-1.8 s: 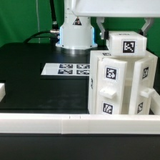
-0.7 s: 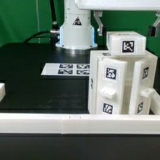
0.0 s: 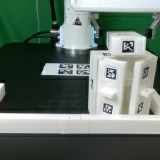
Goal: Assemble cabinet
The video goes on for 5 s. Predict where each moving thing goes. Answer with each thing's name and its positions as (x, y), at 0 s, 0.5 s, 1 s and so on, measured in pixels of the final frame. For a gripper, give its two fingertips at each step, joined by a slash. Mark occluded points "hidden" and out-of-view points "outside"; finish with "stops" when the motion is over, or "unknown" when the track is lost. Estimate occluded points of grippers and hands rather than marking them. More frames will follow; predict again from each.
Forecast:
white cabinet top block: (126, 43) (125, 43) (124, 43) (124, 43) (127, 43) (129, 43) stops
white cabinet body: (122, 85) (122, 85) (122, 85) (124, 85) (125, 85) (127, 85) stops
white cabinet door with handle: (111, 90) (110, 90) (111, 90) (112, 90) (114, 90) (115, 90) stops
white cabinet door with handle: (142, 90) (141, 90) (142, 90) (143, 90) (145, 90) (146, 90) stops
gripper: (103, 38)/(145, 39) (108, 40)/(137, 40) (109, 40)/(137, 41) (112, 39)/(139, 42) (117, 39)/(136, 44) (124, 39)/(133, 44) (123, 33)/(140, 39) (123, 31)/(145, 37) (117, 31)/(158, 34) (114, 33)/(157, 31) (119, 35)/(152, 29)

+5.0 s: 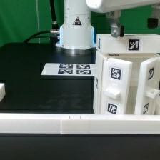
white cabinet top block: (130, 43) (130, 43) (130, 43) (130, 43) (130, 43) (130, 44) (129, 45) (129, 46) (131, 46) (133, 46) (134, 46)
white cabinet door with handle: (147, 90) (147, 90) (147, 90) (147, 90) (147, 90) (146, 91) (145, 91) (144, 92) (145, 92) (146, 92) (144, 91)
gripper: (119, 35)/(152, 29) (127, 36)/(137, 28) (139, 39)/(129, 31) (135, 41)/(124, 33) (128, 47)/(119, 37) (124, 48)/(119, 41) (119, 47)/(122, 41) (111, 46)/(132, 43) (119, 44)/(148, 46) (122, 44)/(150, 47) (131, 44)/(151, 49)

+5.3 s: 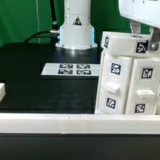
white cabinet top block: (135, 45) (132, 46) (129, 46) stops
white cabinet body: (129, 83) (127, 84) (126, 84) stops
white cabinet door with handle: (114, 85) (112, 87) (110, 88) stops
white cabinet door with handle: (143, 90) (141, 90) (139, 91) stops
gripper: (138, 43)/(150, 49) (144, 44)/(149, 49) (148, 39)/(154, 46) (151, 32)/(159, 36) (139, 31)/outside (133, 35)/outside (132, 34)/outside (135, 36)/outside (141, 37)/(158, 31) (144, 40)/(147, 32) (140, 45)/(143, 36)

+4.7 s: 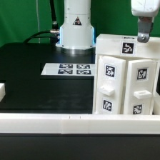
white cabinet top block: (129, 46) (129, 46) (129, 46) (129, 45) (130, 45) (132, 45) (133, 45) (135, 45) (136, 46) (138, 46) (136, 47)
white cabinet body: (126, 84) (126, 84) (126, 84) (126, 83) (126, 83) (126, 82) (127, 81) (129, 81) (131, 82) (133, 84) (132, 85)
white cabinet door with handle: (110, 88) (110, 87) (110, 87) (109, 87) (108, 86) (108, 85) (109, 84) (111, 84) (114, 86) (119, 87) (119, 89)
white cabinet door with handle: (139, 91) (140, 91) (141, 91) (141, 90) (140, 89) (140, 89) (140, 89) (143, 90) (147, 91) (149, 91) (147, 92)
gripper: (143, 41)/(146, 33) (138, 46)/(142, 37) (135, 48)/(139, 40) (134, 47)/(138, 41) (128, 46)/(144, 42) (122, 45)/(147, 43) (120, 43)/(149, 44) (121, 42)/(149, 45) (122, 41)/(147, 45) (126, 41)/(142, 46) (133, 41)/(135, 45)

